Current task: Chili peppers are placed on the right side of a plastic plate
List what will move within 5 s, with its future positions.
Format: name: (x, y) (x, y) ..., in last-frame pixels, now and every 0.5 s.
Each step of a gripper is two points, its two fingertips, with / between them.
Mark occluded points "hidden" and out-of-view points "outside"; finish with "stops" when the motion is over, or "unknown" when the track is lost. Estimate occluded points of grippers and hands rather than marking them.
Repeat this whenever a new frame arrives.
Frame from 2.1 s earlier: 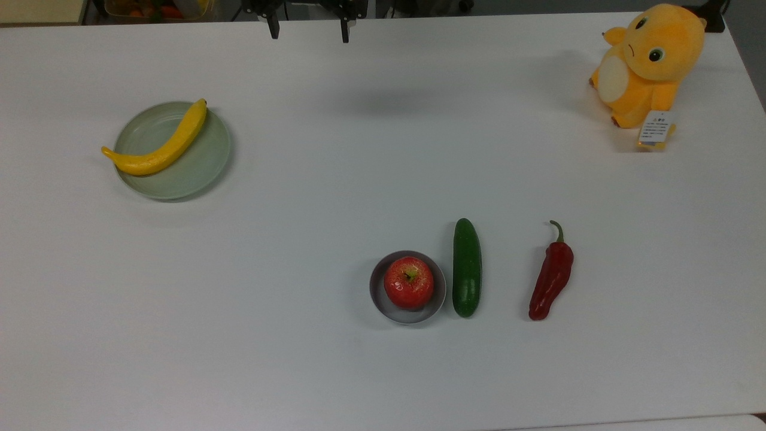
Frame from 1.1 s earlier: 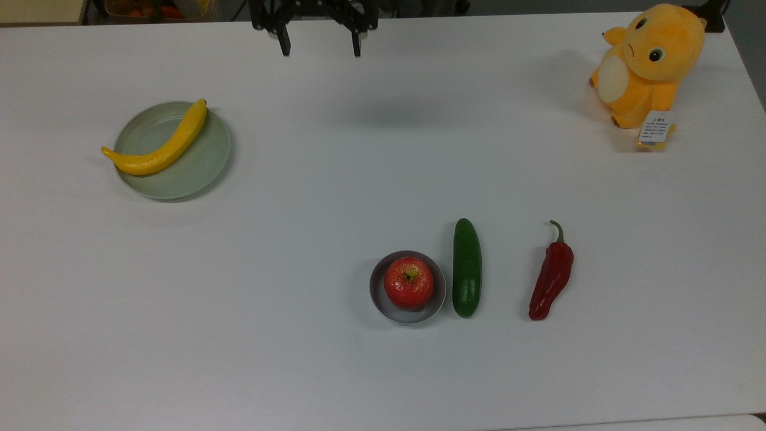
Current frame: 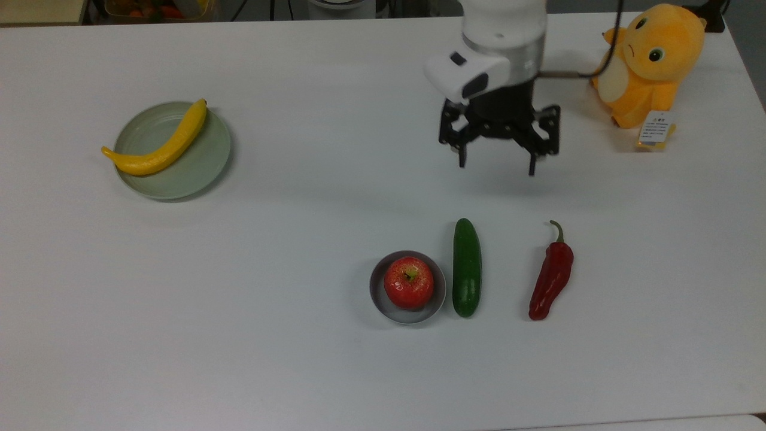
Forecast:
red chili pepper: (553, 275) (553, 275) (553, 275) (553, 275) (553, 275) (552, 276) (553, 267) (561, 243) (528, 195) (475, 140) (410, 100)
gripper: (466, 165)/(529, 172) (494, 216)/(551, 233) (506, 241)/(561, 259) (516, 252)/(570, 270) (520, 262)/(574, 278) (525, 270)/(571, 282) (541, 280)/(564, 284) (557, 257)/(583, 261) (519, 205)/(545, 209) (467, 145)/(492, 148) (405, 105)/(430, 106)

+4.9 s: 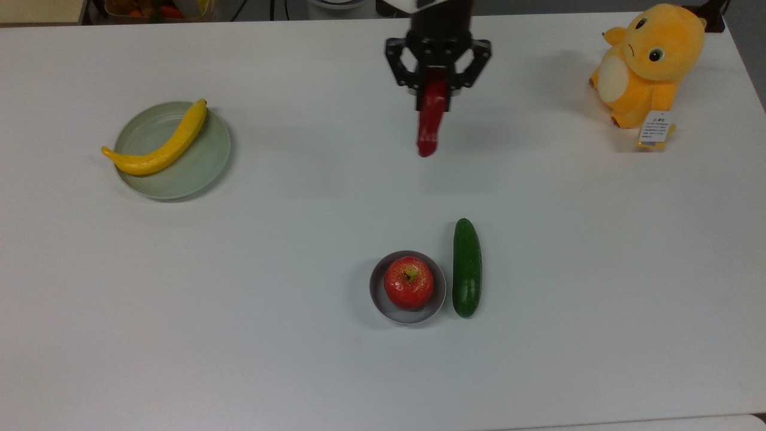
red chili pepper: (432, 105) (307, 76) (218, 60) (174, 66) (123, 72) (109, 87) (92, 111) (72, 142) (94, 158) stops
gripper: (421, 108)/(446, 109) (298, 77)/(324, 78) (205, 59)/(232, 61) (166, 65)/(191, 67) (113, 70)/(138, 73) (102, 81)/(127, 84) (78, 109)/(102, 112) (62, 139)/(86, 142) (58, 141)/(103, 145) (56, 141)/(115, 146) (75, 115)/(134, 129)

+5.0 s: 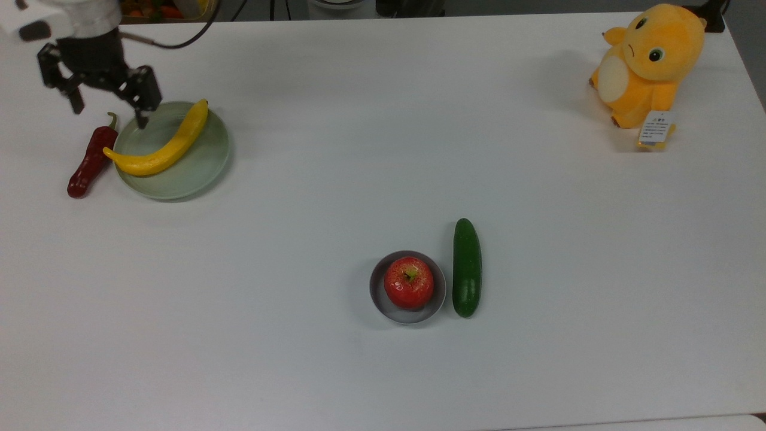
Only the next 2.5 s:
gripper: (80, 112)/(139, 126) (194, 71)/(255, 81) (306, 73)/(369, 75) (339, 72)/(401, 73) (339, 69)/(400, 66) (337, 66)/(398, 63)

